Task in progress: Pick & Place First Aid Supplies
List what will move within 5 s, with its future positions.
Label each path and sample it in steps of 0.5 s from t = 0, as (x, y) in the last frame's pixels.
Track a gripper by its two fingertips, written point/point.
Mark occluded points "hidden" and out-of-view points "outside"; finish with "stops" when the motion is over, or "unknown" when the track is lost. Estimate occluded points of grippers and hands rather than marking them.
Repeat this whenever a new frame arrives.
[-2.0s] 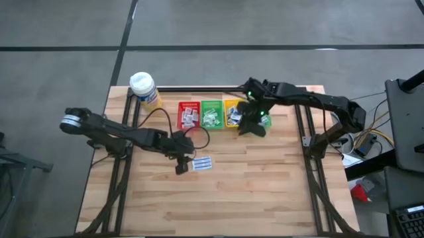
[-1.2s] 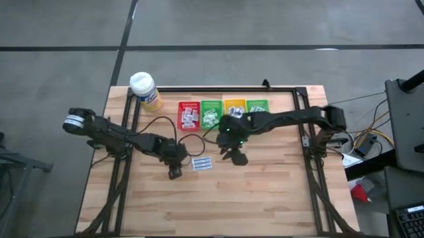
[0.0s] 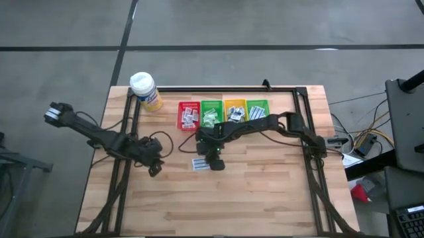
white and blue bandage packet: (201, 164) (211, 164) (217, 170) stops
white and blue bandage packet: (201, 164) (211, 165) (217, 171) stops
robot's right gripper: (206, 164)/(205, 162) (218, 163)/(218, 161) (223, 169)/(222, 167) (214, 168)/(212, 165) (211, 170)/(208, 166) (212, 173)/(209, 169) (211, 170)/(209, 168) (211, 169)/(211, 169) (212, 167)/(212, 167) (210, 165)/(210, 165) (212, 172)/(211, 171)

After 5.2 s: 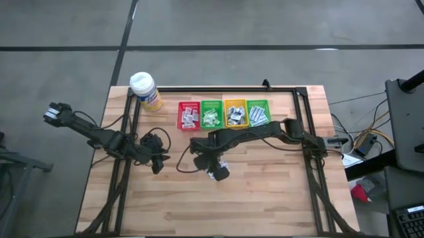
white and blue bandage packet: (217, 169) (217, 169) (217, 169) (216, 168) (216, 167) (215, 166) (213, 164) (214, 158) (226, 148) (239, 136) (248, 119)
robot's right gripper: (208, 173)/(206, 170) (209, 173)/(206, 168) (210, 171)/(207, 167) (210, 170)/(208, 167) (209, 168)/(209, 168) (207, 166)/(207, 166) (205, 162)/(205, 162) (207, 156)/(207, 156) (215, 148)/(215, 148) (232, 134)/(232, 134) (240, 115)/(240, 115)

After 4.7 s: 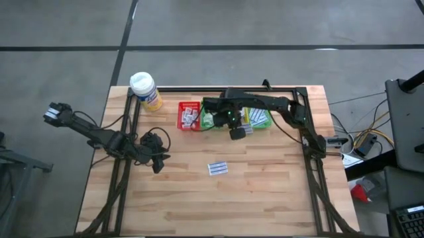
white and blue bandage packet: (244, 130) (252, 109) (260, 102) (259, 111) (258, 115) stops
robot's right gripper: (235, 127)/(235, 127) (246, 104)/(246, 104) (259, 93)/(259, 93) (259, 104)/(259, 104) (259, 109)/(259, 108) (258, 109)/(260, 108) (248, 126)/(250, 123) (237, 156)/(236, 153) (226, 166)/(224, 161) (224, 172)/(221, 165) (225, 170)/(223, 164)

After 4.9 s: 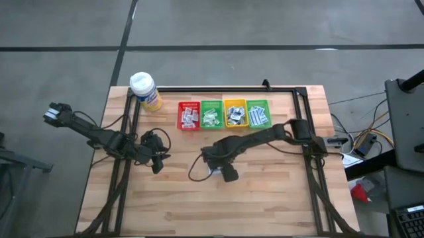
white and blue bandage packet: (218, 168) hidden hidden hidden (248, 128) (256, 119) (257, 115) stops
robot's right gripper: (224, 170)/(222, 163) (225, 169)/(224, 166) (231, 158)/(231, 158) (237, 145)/(237, 145) (242, 140)/(242, 140) (257, 109)/(257, 109) (267, 110)/(267, 110) (261, 114)/(261, 114) (258, 115)/(258, 115) (258, 115)/(260, 113) (262, 119)/(266, 115)

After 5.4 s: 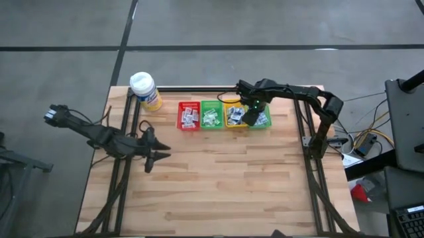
robot's left gripper: (170, 149)/(171, 155) (169, 153)/(169, 158) (165, 155)/(163, 161) (157, 147)/(155, 153) (169, 146)/(167, 153) (167, 136)/(167, 142) stops
robot's right gripper: (253, 116)/(255, 113) (255, 116)/(256, 113) (258, 113)/(259, 111) (270, 103)/(271, 100) (276, 117)/(277, 115) (279, 123)/(279, 121) (272, 119)/(273, 118) (272, 118)/(273, 116) stops

